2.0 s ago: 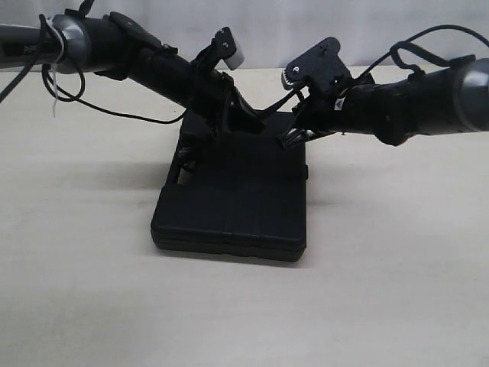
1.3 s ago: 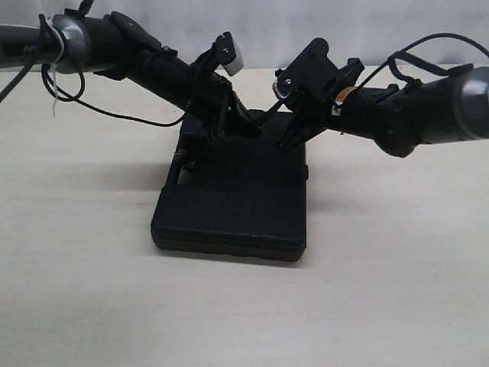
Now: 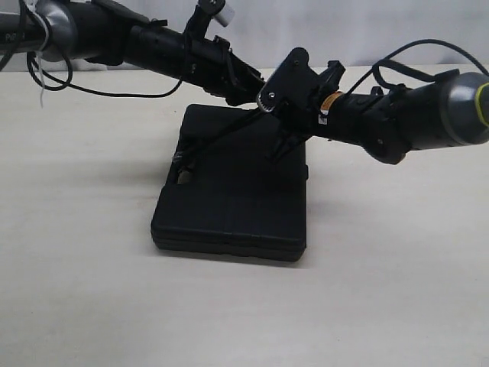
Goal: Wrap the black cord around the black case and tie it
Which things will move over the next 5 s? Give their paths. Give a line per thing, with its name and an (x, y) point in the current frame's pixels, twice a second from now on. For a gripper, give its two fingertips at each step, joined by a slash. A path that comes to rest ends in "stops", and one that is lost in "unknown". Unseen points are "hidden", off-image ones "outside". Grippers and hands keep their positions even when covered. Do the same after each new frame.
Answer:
robot's left gripper: (263, 80)/(278, 96) (270, 89)/(270, 89) (270, 92)/(276, 101) (254, 112)/(259, 128) (254, 113)/(254, 114) (254, 114)/(255, 114) (254, 113)/(255, 114) (254, 113)/(255, 114) (255, 115)/(255, 116) (254, 116)/(255, 117) (270, 133)/(270, 134)
robot's right gripper: (270, 108)/(272, 106) (271, 111)/(273, 107) (268, 114)/(275, 102) (270, 107)/(272, 104) (267, 101)/(269, 99) (264, 118)/(285, 92) (280, 126)/(302, 100) (284, 116)/(297, 102) (281, 102)/(283, 100) (280, 111)/(281, 109) (280, 113)/(281, 111)

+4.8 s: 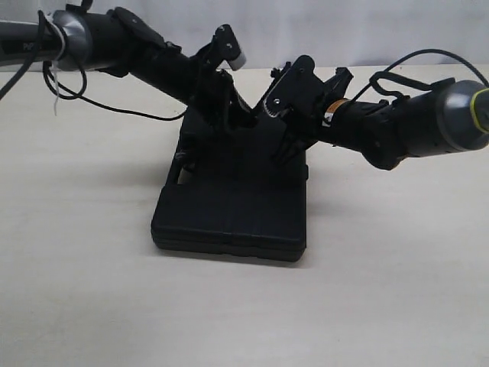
black cord: (247, 128) (248, 129) (249, 132) (249, 135) (250, 136) (254, 141) (256, 149) (256, 149) (258, 141) (266, 126) (277, 127)
robot's left gripper: (259, 123)/(259, 124) (263, 121)/(263, 122) (264, 134)/(264, 135) (254, 110)/(264, 137) (229, 89)/(244, 112) (229, 89)/(244, 112) (229, 89)/(244, 112) (229, 89)/(244, 112) (232, 93)/(246, 117) (260, 106)/(268, 135) (255, 118)/(255, 118)
robot's right gripper: (280, 114)/(281, 111) (280, 113)/(282, 110) (277, 115)/(279, 112) (277, 115)/(279, 113) (272, 133)/(288, 105) (294, 129)/(313, 97) (302, 107)/(331, 78) (281, 128)/(309, 108) (290, 91)/(293, 89) (315, 41)/(318, 39) (347, 39)/(351, 38)

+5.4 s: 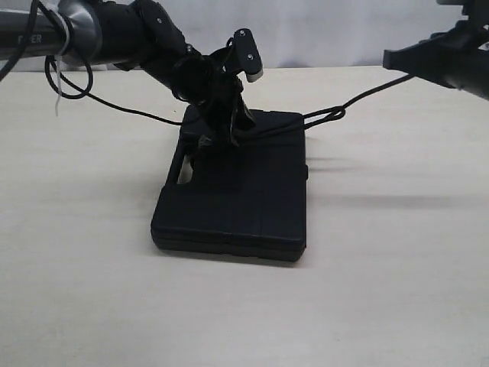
black cord: (302, 123) (306, 133) (309, 139) (311, 139) (313, 139) (313, 139) (313, 139) (313, 136) (317, 126) (325, 132) (328, 129)
robot's left gripper: (253, 125)/(253, 125) (251, 116)/(256, 137) (251, 116)/(256, 137) (251, 116)/(256, 137) (251, 116)/(256, 137) (251, 116)/(256, 137) (251, 116)/(256, 137) (253, 116)/(258, 137) (254, 115)/(260, 136) (255, 116)/(260, 137) (273, 129)/(275, 151)
robot's right gripper: (422, 49)/(425, 49) (432, 83)/(435, 83) (422, 92)/(427, 92) (410, 80)/(448, 78) (396, 165)/(433, 170) (373, 133)/(408, 135) (398, 128)/(414, 138) (358, 121)/(380, 137) (362, 85)/(364, 87) (377, 64)/(379, 65) (397, 76)/(400, 77)

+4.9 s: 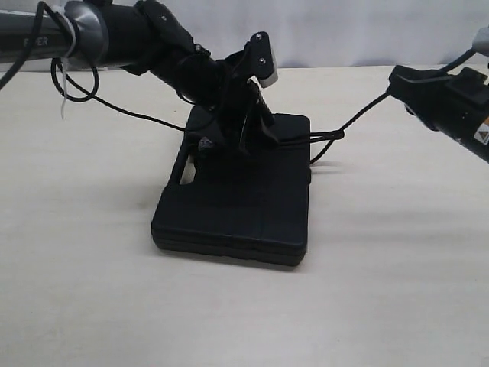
black cord: (328, 128) (331, 130) (333, 144) (335, 156) (335, 158) (337, 161) (338, 164) (338, 165) (340, 168) (344, 170) (344, 170)
robot's left gripper: (275, 123)/(277, 145) (262, 139)/(263, 150) (240, 146)/(240, 147) (239, 145)/(239, 146) (237, 140)/(237, 141) (234, 140)/(234, 141) (235, 139)/(235, 141) (235, 139)/(235, 140) (235, 139)/(235, 140) (234, 140)/(235, 144) (232, 95)/(239, 121)
robot's right gripper: (394, 72)/(396, 73) (405, 71)/(407, 72) (466, 94)/(470, 95) (481, 147)/(485, 148) (472, 158)/outside outside (373, 174)/(405, 155) (344, 171)/(369, 147) (363, 166)/(365, 164) (381, 175)/(383, 173) (395, 175)/(397, 173)

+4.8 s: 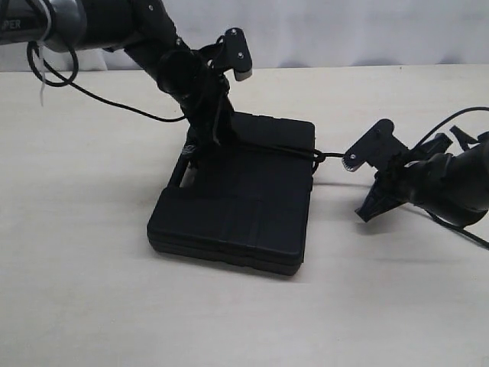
black plastic case: (236, 193) (236, 193) (238, 193) (236, 192) (231, 187) (231, 187) (231, 187) (231, 187) (231, 187) (228, 187) (216, 185)
black cord: (344, 170) (344, 171) (344, 168) (344, 167) (343, 160) (339, 158) (329, 167) (329, 167) (328, 167) (323, 164) (308, 158)
robot's left gripper: (232, 115)/(237, 141) (234, 100)/(238, 112) (274, 139)/(273, 163) (252, 147)/(252, 148) (232, 139)/(233, 140) (228, 126)/(231, 142) (225, 102)/(234, 125) (226, 102)/(236, 124) (172, 96)/(176, 98) (161, 97)/(161, 97) (161, 96)/(161, 96)
robot's right gripper: (383, 175)/(385, 173) (395, 176)/(397, 175) (399, 165)/(401, 163) (401, 161)/(403, 159) (402, 166)/(405, 165) (384, 179)/(409, 165) (368, 143)/(397, 127) (367, 164)/(369, 163) (325, 186)/(327, 185) (300, 170)/(302, 169) (287, 155)/(289, 154)

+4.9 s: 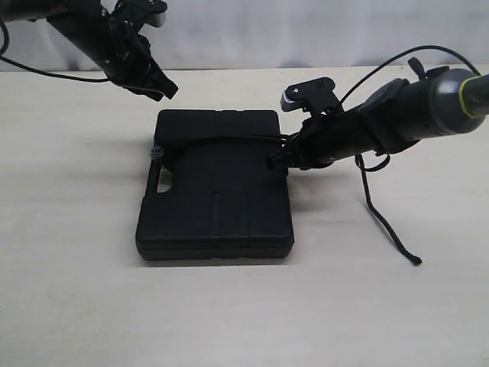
robot's left gripper: (161, 97)/(161, 97) (164, 64)/(164, 64) outside outside outside outside outside outside outside outside outside
robot's right gripper: (286, 159)/(288, 158) (319, 128)/(322, 128) (380, 94)/(383, 93) outside outside stops

